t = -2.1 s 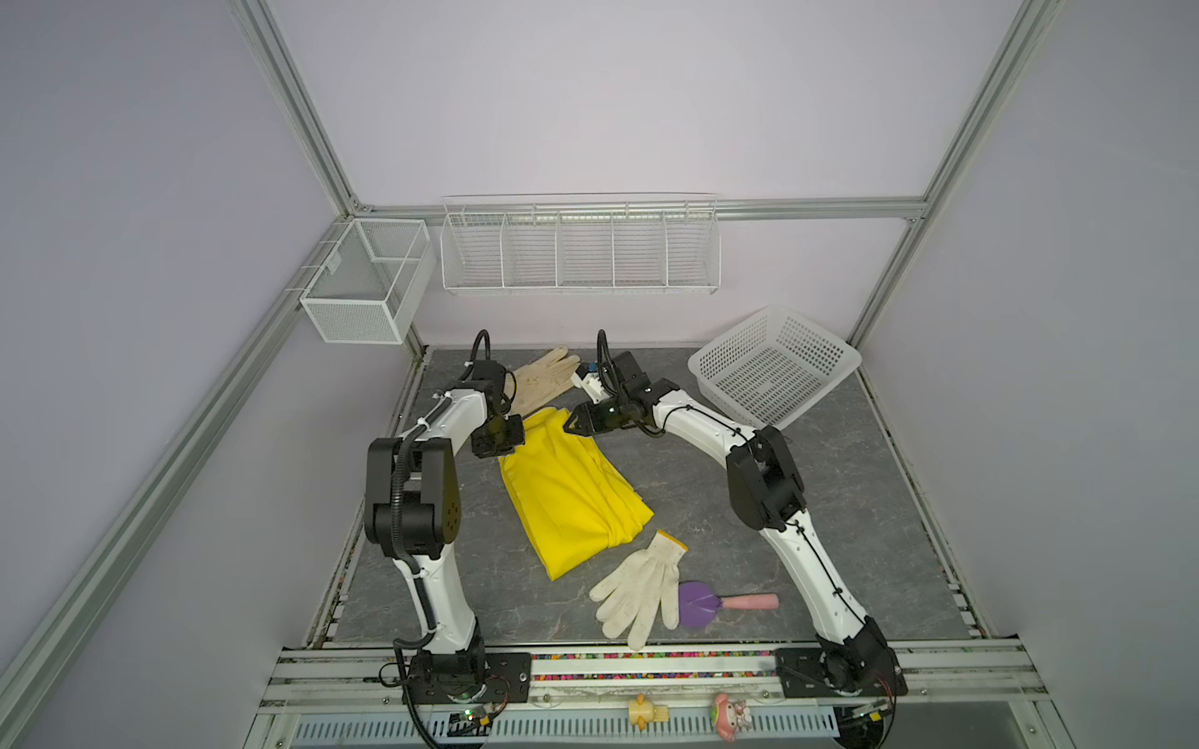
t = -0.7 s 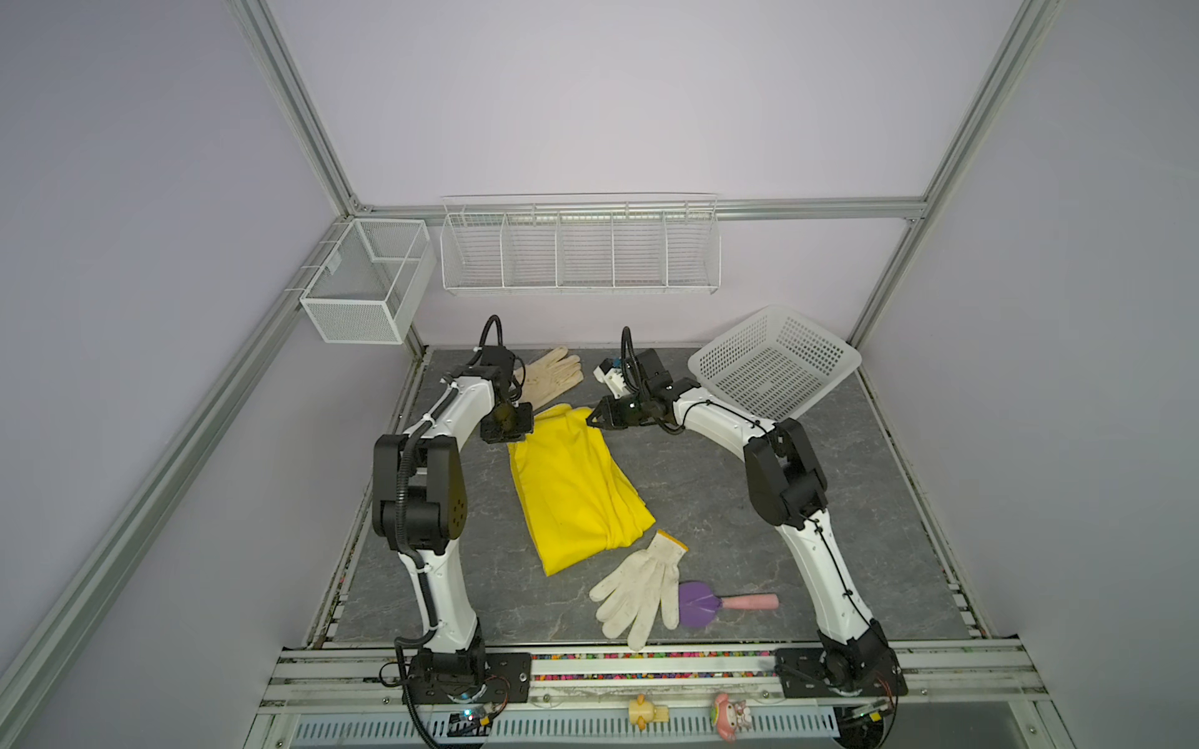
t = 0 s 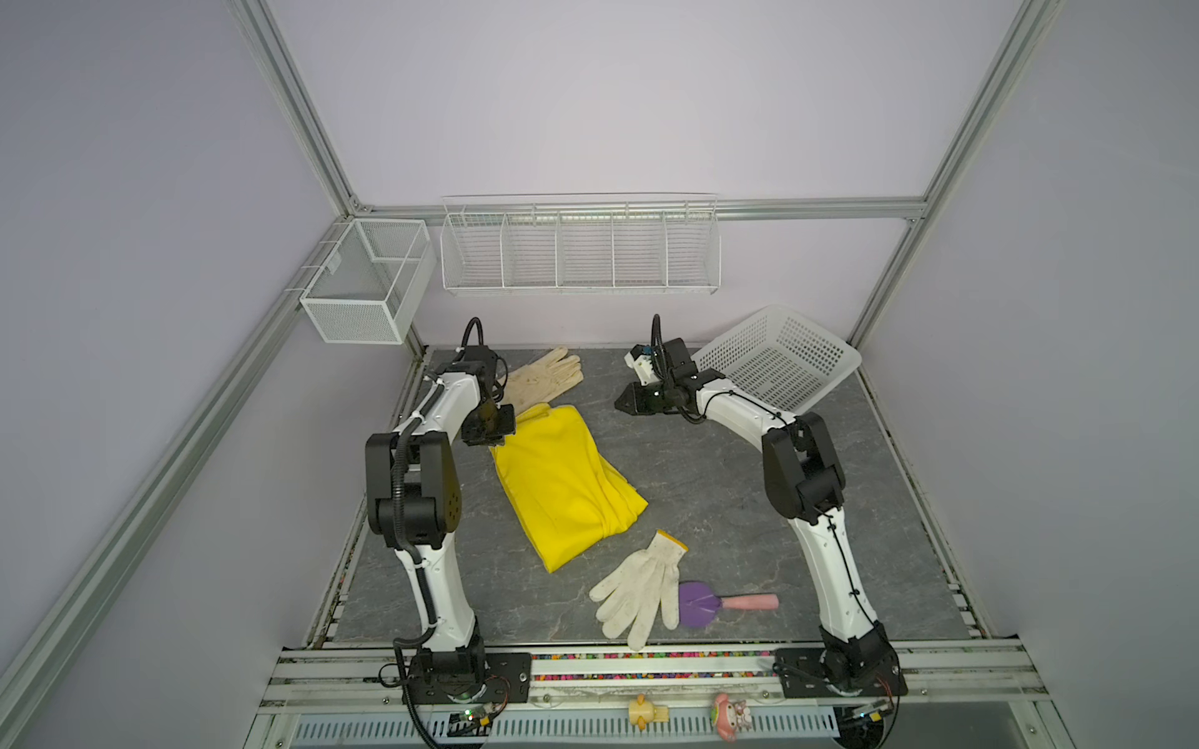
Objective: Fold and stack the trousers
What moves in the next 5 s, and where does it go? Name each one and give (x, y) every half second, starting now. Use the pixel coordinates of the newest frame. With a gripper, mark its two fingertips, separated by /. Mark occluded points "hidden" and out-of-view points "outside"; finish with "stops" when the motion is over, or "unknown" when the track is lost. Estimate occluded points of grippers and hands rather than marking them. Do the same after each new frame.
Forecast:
robot's left gripper: (501, 442)/(502, 442) (482, 444)/(505, 439) (502, 508)/(527, 495) (541, 535)/(547, 530) (538, 528)/(539, 527) (529, 534)/(540, 528) (532, 564)/(552, 550) (545, 559)/(547, 558) (534, 549)/(536, 549) (506, 560)/(532, 545) (510, 481)/(537, 461)
robot's right gripper: (614, 405)/(619, 405) (597, 471)/(606, 467) (608, 496)/(616, 492) (610, 497)/(612, 497) (633, 479)/(634, 479) (638, 508)/(647, 503) (630, 526)/(639, 520) (628, 516)/(630, 515) (641, 503)/(644, 500) (633, 498)/(646, 488) (594, 510)/(606, 500)

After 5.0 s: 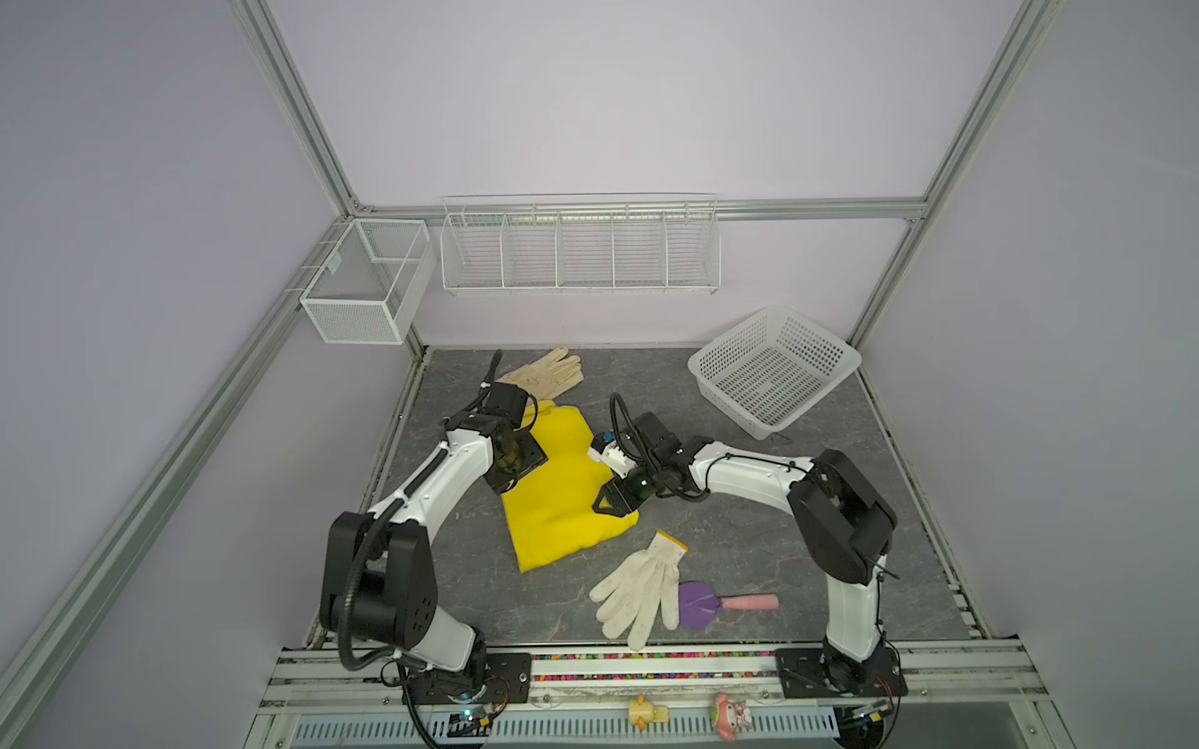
yellow trousers: (560, 489) (555, 496) (586, 472) (618, 449) (624, 439) (625, 433) (627, 426) (634, 410) (639, 397) stops
robot's left gripper: (510, 481)/(537, 461) (541, 473)/(567, 459) (578, 456)/(604, 448) (619, 428)/(644, 422) (604, 406)/(633, 403) (592, 468)/(623, 473) (612, 470)/(642, 471) (637, 443)/(665, 439) (619, 428)/(651, 428) (498, 438)/(542, 439) (465, 443)/(510, 439)
robot's right gripper: (594, 510)/(606, 500) (588, 528)/(600, 516) (653, 478)/(671, 468) (705, 453)/(728, 447) (722, 450)/(750, 445) (730, 456)/(763, 451) (737, 463)/(770, 459) (746, 459)/(781, 457) (775, 442)/(810, 447) (804, 447)/(843, 454) (799, 444)/(838, 448)

